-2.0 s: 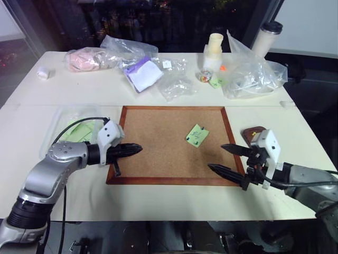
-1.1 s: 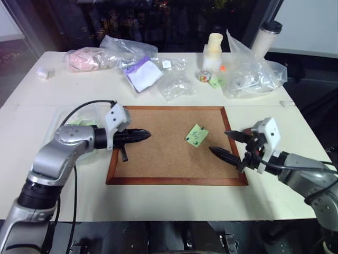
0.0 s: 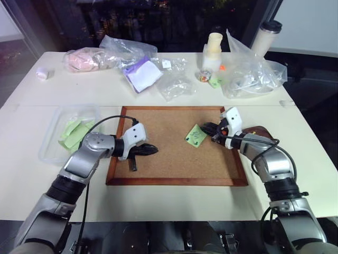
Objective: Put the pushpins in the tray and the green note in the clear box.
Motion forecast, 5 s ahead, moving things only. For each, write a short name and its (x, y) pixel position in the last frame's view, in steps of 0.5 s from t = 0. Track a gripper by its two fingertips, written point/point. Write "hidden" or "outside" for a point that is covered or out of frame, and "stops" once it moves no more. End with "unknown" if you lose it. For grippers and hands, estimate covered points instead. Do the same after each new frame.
green paper note: (196, 135) (197, 135) (198, 134) (199, 135) (200, 135) (201, 135) (201, 135) (201, 135) (201, 135) (185, 130) (185, 130)
dark pushpin: (202, 128) (202, 126) (212, 113) (256, 127) (255, 136) (252, 138) (252, 138) (252, 138) (252, 138) hidden (251, 137)
green pushpin: (196, 143) (196, 143) (197, 142) (199, 143) (200, 143) (200, 143) (200, 143) (200, 143) (200, 142) (215, 128) (255, 132)
right gripper: (200, 128)/(203, 125) (201, 126)/(202, 124) (211, 113)/(212, 112) (255, 127)/(257, 125) (253, 136)/(258, 132) (240, 138)/(251, 131) (213, 142)/(227, 133) (194, 144)/(205, 136) (199, 142)/(200, 140) (214, 128)/(215, 126) (253, 131)/(256, 130)

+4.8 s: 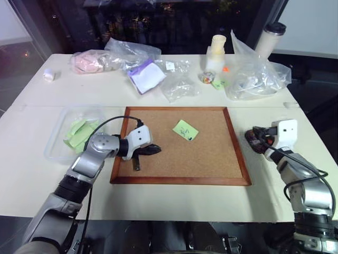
green paper note: (185, 130) (185, 130) (185, 130) (185, 130) (185, 130) (184, 130) (188, 124) (191, 119) (193, 114) stops
green pushpin: (254, 129) (257, 138) hidden hidden (258, 139) (256, 139) (257, 139) (257, 139) (256, 138) stops
dark blue pushpin: (190, 139) (190, 139) (190, 139) (190, 139) (190, 139) (186, 139) (190, 132) (193, 127) (194, 122) (194, 119) (192, 120)
left gripper: (161, 149)/(161, 151) (161, 149)/(161, 151) (161, 149)/(161, 151) (161, 149)/(161, 151) (161, 149)/(161, 151) (161, 150)/(160, 151) (161, 146)/(160, 148) (167, 129)/(166, 131) (180, 108)/(176, 113) (189, 107)/(180, 118) (193, 110)/(191, 111)
right gripper: (252, 128)/(255, 127) (253, 137)/(259, 134) (225, 130)/(240, 122) (196, 136)/(213, 124) (178, 144)/(191, 132) (184, 139)/(185, 137) (188, 132)/(190, 131) (191, 127)/(193, 126) (193, 122)/(194, 121) (192, 119)/(194, 118) (191, 120)/(192, 119)

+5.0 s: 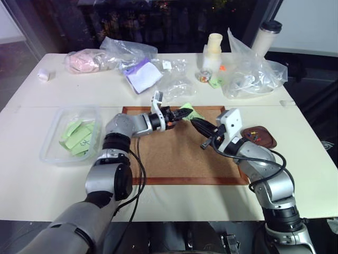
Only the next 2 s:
green paper note: (191, 113) (181, 117) (184, 115) (187, 113) (172, 97)
dark blue pushpin: (192, 120) (208, 110) (232, 123) (251, 135) (249, 135)
left gripper: (193, 110)/(191, 111) (184, 112)/(183, 114) (189, 110)/(188, 111) (194, 107)/(193, 109) (178, 90)/(177, 92)
right gripper: (191, 120)/(192, 119) (206, 110)/(208, 108) (230, 123)/(233, 121) (246, 133)/(258, 130) (248, 117)/(269, 115)

